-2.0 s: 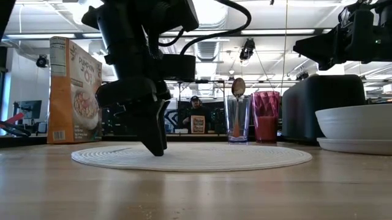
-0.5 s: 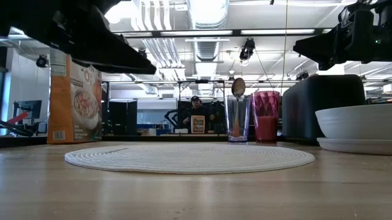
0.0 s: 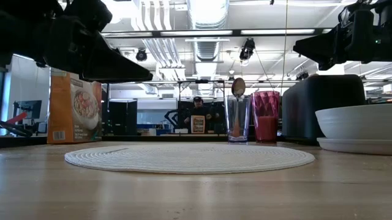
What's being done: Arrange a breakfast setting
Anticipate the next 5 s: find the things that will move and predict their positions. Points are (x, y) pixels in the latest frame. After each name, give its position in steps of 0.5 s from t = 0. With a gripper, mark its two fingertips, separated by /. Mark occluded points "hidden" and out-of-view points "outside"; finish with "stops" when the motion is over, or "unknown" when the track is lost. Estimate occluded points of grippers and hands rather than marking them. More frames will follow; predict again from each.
robot's left gripper: (151, 77)/(148, 74) (156, 72)/(156, 65) (141, 68)/(139, 60) (132, 62)/(129, 52) (130, 59)/(128, 49) (125, 64)/(125, 57) (125, 63)/(125, 56) (124, 64)/(124, 58) (124, 65)/(124, 58) (124, 68)/(124, 61) (124, 70)/(124, 64)
robot's right gripper: (297, 46)/(295, 49) (297, 46)/(295, 49) (297, 46)/(295, 49) (297, 46)/(295, 49) (297, 44)/(295, 47) (297, 37)/(295, 44) (295, 38)/(294, 47) (294, 46)/(296, 58) (303, 68)/(313, 78) (309, 97)/(323, 105) (315, 105)/(330, 112)

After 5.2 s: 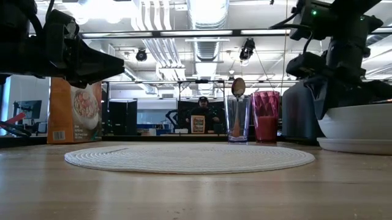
white bowl: (364, 125) (364, 122) (349, 114) (336, 116) (340, 119) (344, 123) (346, 124) (347, 120) (333, 110) (266, 96) (233, 108)
beige plate: (369, 145) (368, 146) (354, 147) stops
robot's right gripper: (318, 110)/(334, 117) (330, 112)/(335, 115) (306, 74)/(307, 75) (309, 78)/(309, 78) (304, 81)/(306, 84) (307, 85)/(315, 91) (319, 106)/(326, 109) (324, 123)/(326, 123) (322, 100)/(322, 100) (260, 77)/(260, 77) (267, 106)/(267, 106)

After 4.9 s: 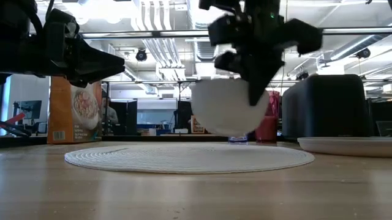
white bowl: (230, 107) (248, 114) (234, 114) (168, 86) (154, 106) (147, 115) (142, 120) (137, 125) stops
robot's left gripper: (125, 69)/(124, 63) (125, 68)/(124, 63) (125, 68)/(125, 62) (125, 58)/(125, 50) (124, 54)/(124, 45) stops
robot's right gripper: (254, 100)/(254, 100) (274, 108)/(274, 108) (261, 108)/(261, 108) (200, 88)/(200, 88) (189, 112)/(189, 112) (192, 118)/(189, 117) (189, 76)/(183, 75) (248, 72)/(247, 75) (297, 112)/(298, 112) (312, 137)/(314, 137) (313, 127)/(315, 128)

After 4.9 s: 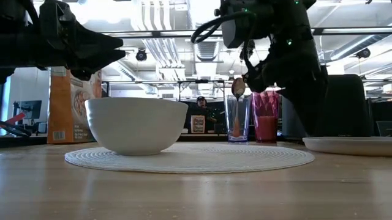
beige plate: (358, 146) (358, 146) (351, 146) (322, 138) (276, 125) (264, 126) (257, 136) (251, 145) stops
robot's left gripper: (125, 54)/(123, 45) (125, 54)/(123, 45) (125, 54)/(123, 45) (125, 54)/(123, 45) (125, 54)/(123, 44) (125, 55)/(123, 45) (125, 55)/(123, 45) (125, 54)/(122, 43) (125, 48)/(121, 36) (127, 36)/(124, 23) (129, 23)/(127, 10)
robot's right gripper: (312, 129)/(314, 129) (334, 147)/(337, 145) (337, 153)/(338, 152) (341, 121)/(341, 121) (269, 86)/(269, 86) (291, 118)/(291, 118) (263, 110)/(262, 110) (287, 113)/(283, 117) (254, 96)/(254, 96) (257, 87)/(258, 87) (264, 86)/(265, 85)

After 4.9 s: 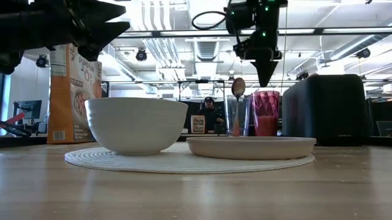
pink faceted tumbler: (266, 117) (266, 117) (265, 117) (268, 117) (273, 116) (275, 112) (262, 108) (246, 105) (230, 101) (227, 103) (223, 105)
robot's right gripper: (262, 86)/(263, 85) (268, 90)/(270, 90) (264, 96)/(265, 96) (263, 102)/(264, 101) (266, 102)/(266, 102) (271, 95)/(271, 95) (257, 79)/(257, 79) (235, 61)/(235, 61) (231, 78)/(231, 78) (226, 77)/(226, 77) (225, 84)/(225, 84)

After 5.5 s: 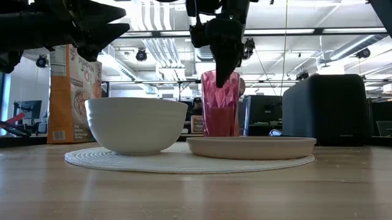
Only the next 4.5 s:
robot's left gripper: (130, 27)/(127, 14) (130, 27)/(127, 15) (140, 5)/outside outside outside (128, 37)/(129, 30) (118, 48)/(119, 41) stops
robot's right gripper: (220, 83)/(220, 84) (216, 52)/(217, 55) (226, 52)/(227, 53) (239, 59)/(240, 60) (261, 64)/(263, 65) (269, 62)/(272, 63) (278, 70)/(280, 72) (278, 60)/(278, 63) (283, 49)/(282, 51) (306, 29)/(302, 33)

